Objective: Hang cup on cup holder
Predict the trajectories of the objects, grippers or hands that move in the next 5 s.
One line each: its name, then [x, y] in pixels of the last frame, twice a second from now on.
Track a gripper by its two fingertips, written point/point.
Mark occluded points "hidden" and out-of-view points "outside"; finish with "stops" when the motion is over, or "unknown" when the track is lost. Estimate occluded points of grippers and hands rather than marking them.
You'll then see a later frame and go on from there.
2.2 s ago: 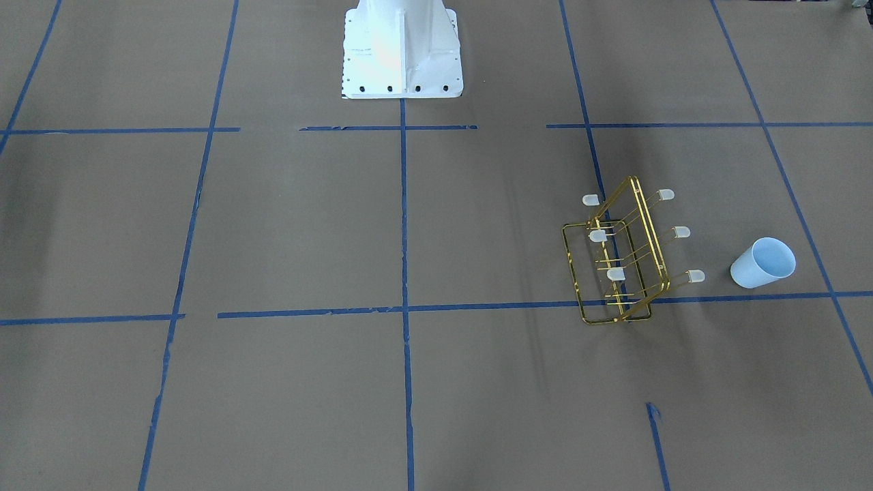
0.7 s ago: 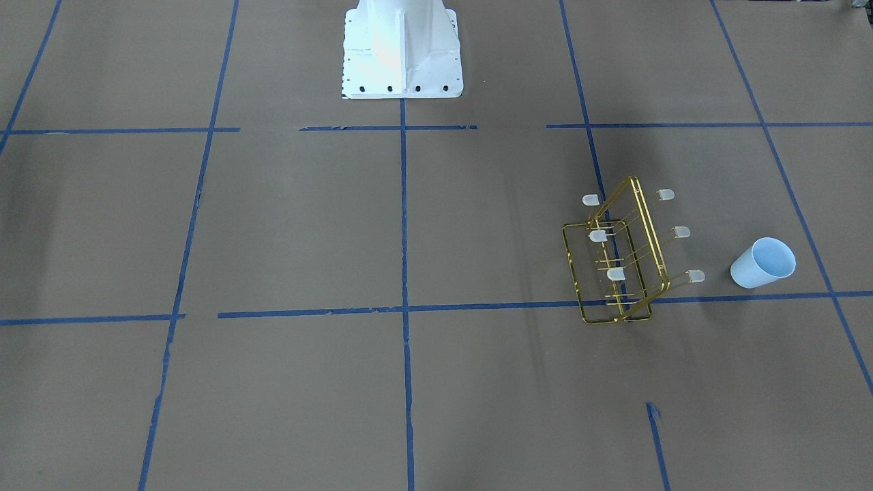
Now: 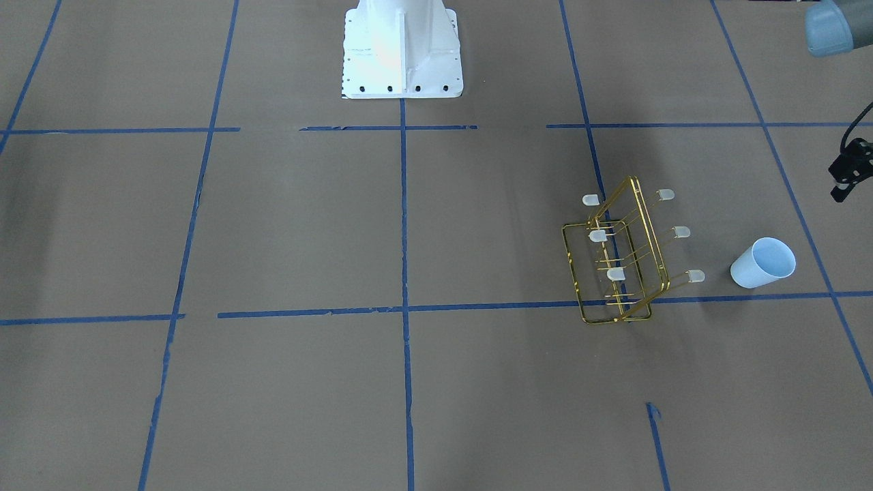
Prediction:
light blue cup: [762, 263] [762, 263] [762, 263] [762, 263] [762, 263] [762, 263] [762, 263] [762, 263] [765, 263] [775, 262] [785, 261]
robot's left gripper: outside/[841, 198] [844, 198]/[792, 206] [791, 206]/[749, 220] [785, 225]/[749, 243] [780, 234]/[746, 253] [786, 243]/[752, 263] [780, 250]/[747, 271] [776, 259]/[742, 279] [777, 263]/[742, 284] [779, 263]/[745, 285] [781, 268]/[754, 286]

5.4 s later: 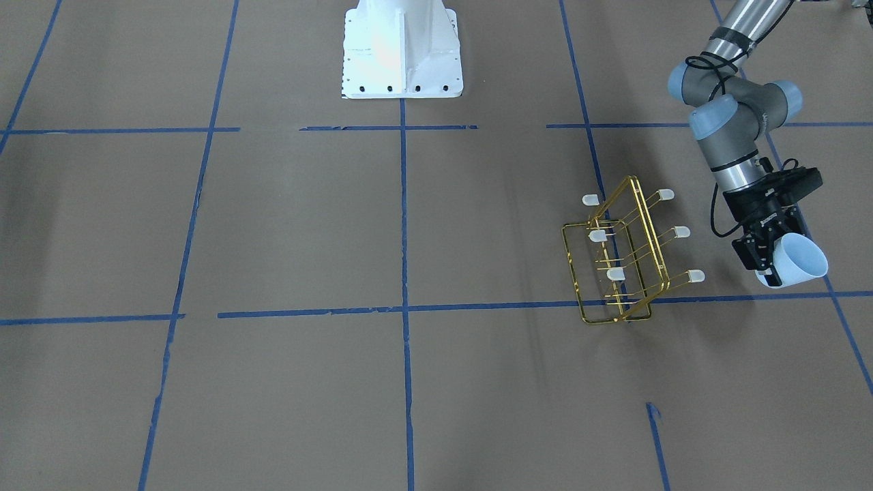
light blue cup: [793, 261] [810, 224] [827, 188] [825, 164] [806, 151] [787, 138] [765, 131] [741, 132] [716, 132] [700, 142] [693, 159]
robot's left gripper: [803, 269]/[779, 286] [858, 231]/[834, 241] [847, 202]/[844, 198] [813, 179]/[842, 164] [775, 162]/[821, 148] [756, 147]/[811, 137] [727, 143]/[781, 138] [700, 135]/[750, 132] [700, 139]/[745, 138] [684, 150]/[727, 150] [678, 163]/[721, 162]

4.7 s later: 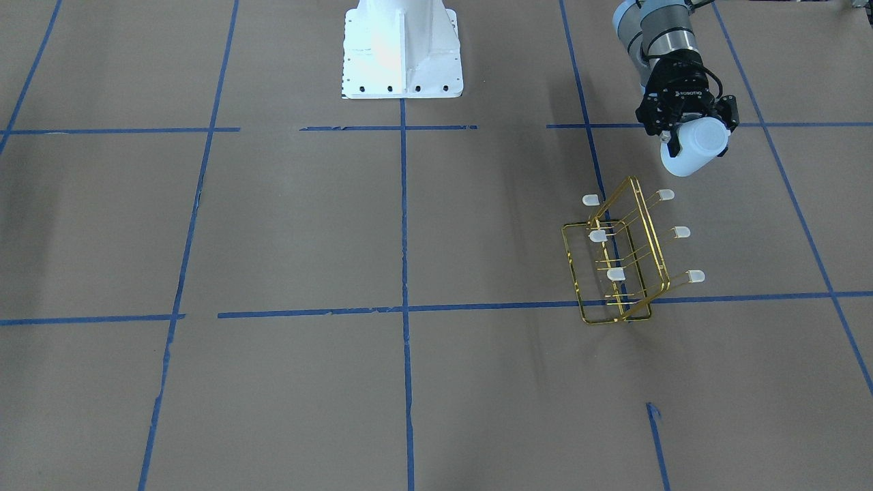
light blue cup: [694, 146] [692, 166] [690, 184] [686, 186] [682, 188] [679, 190] [679, 190] [678, 191] [675, 192] [666, 197] [657, 202]
robot's left gripper: [679, 154]/[722, 154] [682, 170]/[726, 168] [674, 194]/[719, 192] [671, 199]/[715, 198] [664, 199]/[708, 198] [662, 199]/[706, 199] [659, 199]/[702, 200] [660, 199]/[703, 201] [657, 198]/[706, 200] [655, 193]/[715, 196] [675, 176]/[740, 177]

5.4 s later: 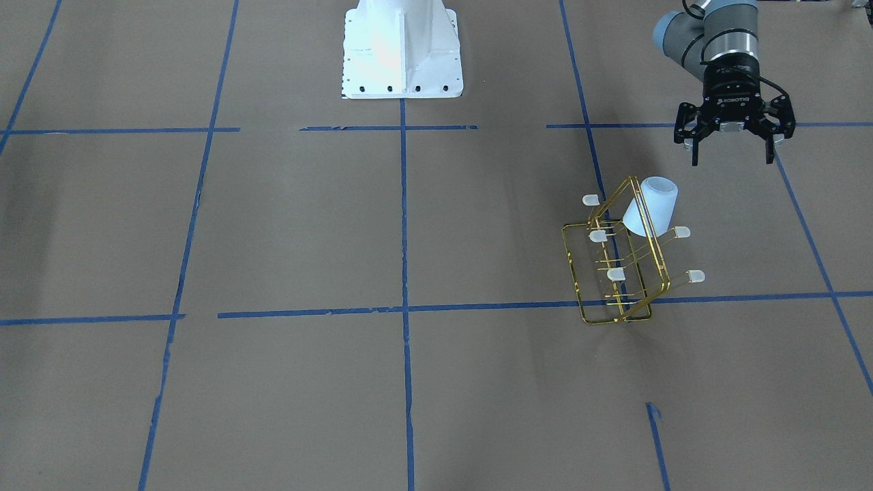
robot's left gripper: [698, 164]/[769, 161] [742, 177]/[813, 166] [810, 203]/[856, 194] outside outside outside outside outside outside stops

